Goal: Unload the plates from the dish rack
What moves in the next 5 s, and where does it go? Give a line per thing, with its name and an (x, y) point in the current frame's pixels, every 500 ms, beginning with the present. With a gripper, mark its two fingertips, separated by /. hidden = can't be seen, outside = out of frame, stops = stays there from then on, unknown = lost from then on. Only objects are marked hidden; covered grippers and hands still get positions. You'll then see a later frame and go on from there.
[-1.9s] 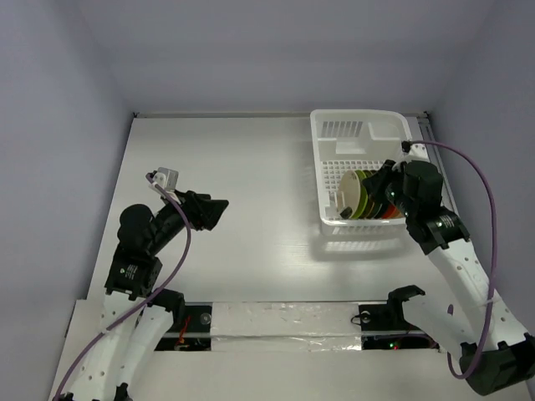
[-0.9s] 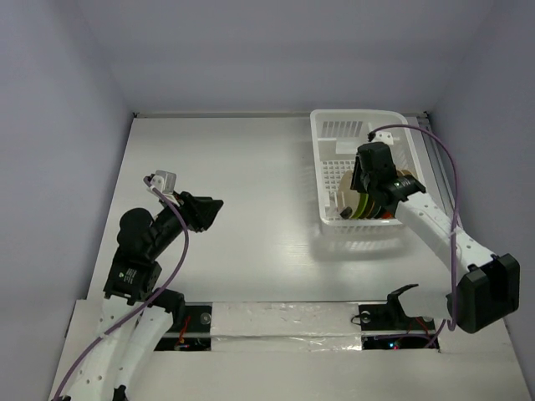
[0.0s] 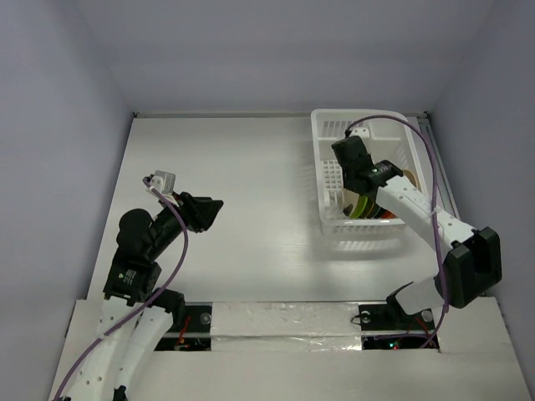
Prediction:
cream plate with dark patch: (351, 194) (340, 176) (282, 169) (245, 192) (230, 208) stops
lime green plate: (357, 195) (357, 195) (357, 195) (357, 195) (357, 195) (357, 195) (357, 195) (357, 195) (357, 194) (359, 192) (358, 184)
right gripper: (350, 187)/(354, 189) (346, 175)/(349, 178) (299, 161)/(302, 169) (263, 181)/(266, 188) (248, 198)/(252, 202) (276, 196)/(286, 199) (356, 186)/(366, 192) (355, 188)/(364, 193) (354, 186)/(360, 190) (352, 185)/(357, 187) (348, 179)/(353, 182)

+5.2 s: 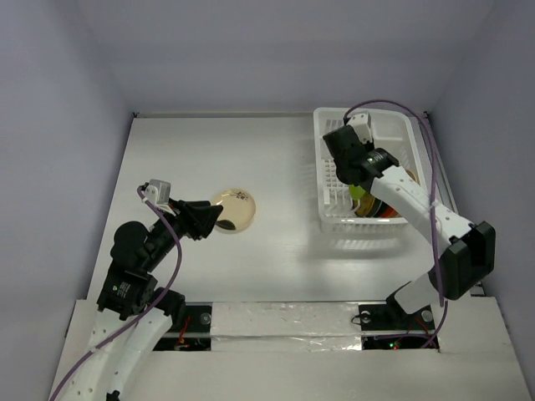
lime green plate: (355, 177) (297, 172) (236, 190) (230, 203) (233, 208) stops
yellow patterned plate: (365, 193) (365, 193) (365, 193) (365, 193) (365, 193) (365, 193) (365, 193) (365, 193) (366, 192) (362, 183) (325, 161)
right gripper: (345, 175)/(349, 178) (307, 171)/(310, 177) (254, 183)/(258, 189) (245, 197)/(253, 202) (261, 200)/(273, 205) (322, 193)/(332, 198) (367, 188)/(377, 194) (365, 189)/(373, 193) (360, 188)/(366, 190) (354, 181)/(358, 183) (337, 163)/(340, 170)

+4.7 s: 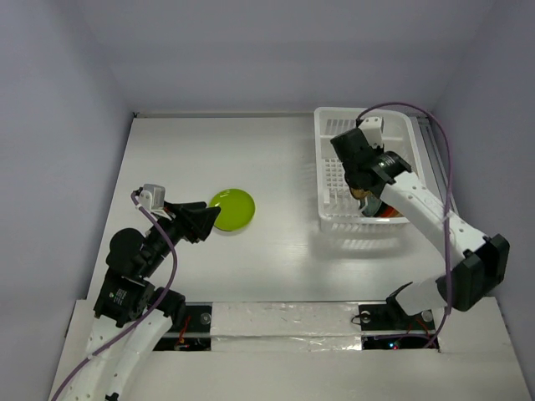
yellow patterned plate: (359, 176) (308, 153) (231, 201) (232, 204) (232, 207) stops
blue patterned plate: (372, 193) (372, 193) (372, 193) (372, 193) (372, 193) (372, 193) (372, 193) (372, 193) (372, 191) (369, 180) (362, 162)
right gripper: (351, 177)/(355, 180) (329, 155)/(332, 165) (248, 196)/(252, 200) (245, 199)/(255, 203) (249, 200)/(263, 204) (307, 190)/(320, 196) (353, 188)/(363, 192) (363, 190)/(372, 193) (365, 188)/(371, 190) (362, 180)/(367, 183) (355, 170)/(359, 172)

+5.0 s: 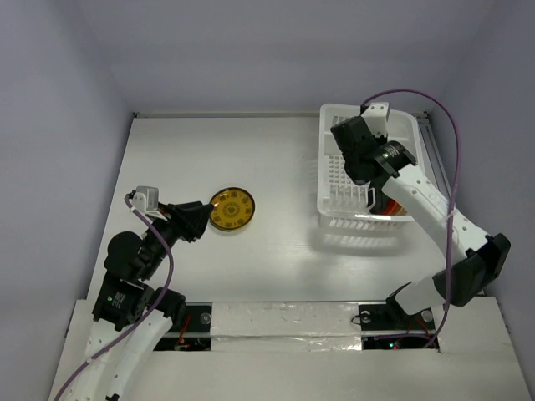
blue patterned plate: (362, 162) (275, 173) (234, 192) (230, 206) stops
black plate: (380, 191) (380, 191) (380, 191) (380, 191) (380, 191) (380, 191) (380, 191) (380, 191) (381, 188) (348, 165) (260, 197)
right gripper: (355, 170)/(359, 172) (287, 175)/(290, 180) (252, 190)/(256, 194) (247, 205)/(259, 209) (279, 204)/(294, 207) (332, 193)/(344, 198) (378, 185)/(388, 190) (379, 184)/(387, 188) (376, 183)/(380, 186) (351, 170)/(355, 174) (275, 194)/(278, 199)

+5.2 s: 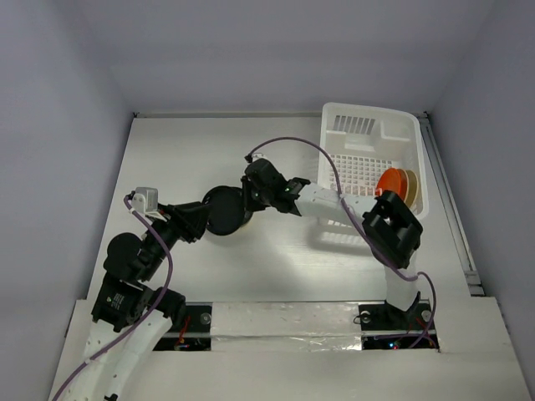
orange plate: (388, 191) (388, 191) (388, 191) (388, 191) (388, 191) (388, 189) (388, 188) (359, 182) (288, 170) (234, 198) (234, 205)
right gripper: (244, 204)/(247, 209) (242, 199)/(246, 204) (245, 203)/(257, 209) (321, 185)/(332, 192) (373, 176)/(382, 183) (373, 177)/(380, 182) (374, 178)/(379, 181) (352, 175)/(356, 178) (303, 166)/(305, 172) (252, 191)/(257, 195) (249, 198)/(260, 202)

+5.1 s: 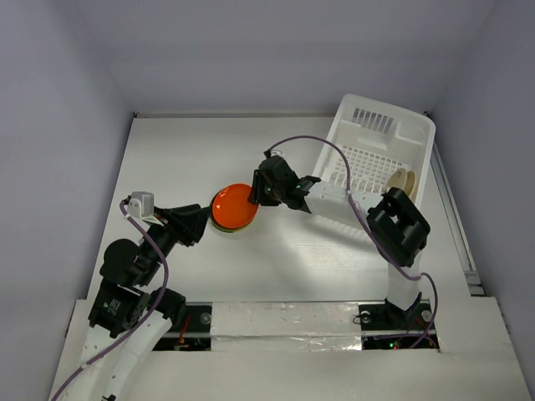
beige plate: (394, 189) (394, 189) (395, 187) (400, 178) (397, 171) (397, 171) (397, 171) (397, 171) (399, 171) (399, 167) (400, 164)
tan plate: (403, 191) (403, 191) (404, 189) (409, 179) (406, 171) hidden (406, 171) stops
white dish rack: (373, 160) (373, 160) (374, 159) (377, 154) (374, 153) (374, 153) (374, 153) (374, 153) (374, 153) (376, 151) (377, 150)
right gripper: (249, 200)/(262, 204) (282, 182)/(296, 186) (313, 167)/(327, 172) (316, 177)/(328, 179) (326, 174)/(339, 177) (379, 162)/(389, 169) (392, 172)/(403, 177) (394, 166)/(403, 170) (393, 164)/(400, 168) (390, 161)/(396, 164) (387, 158)/(392, 161)

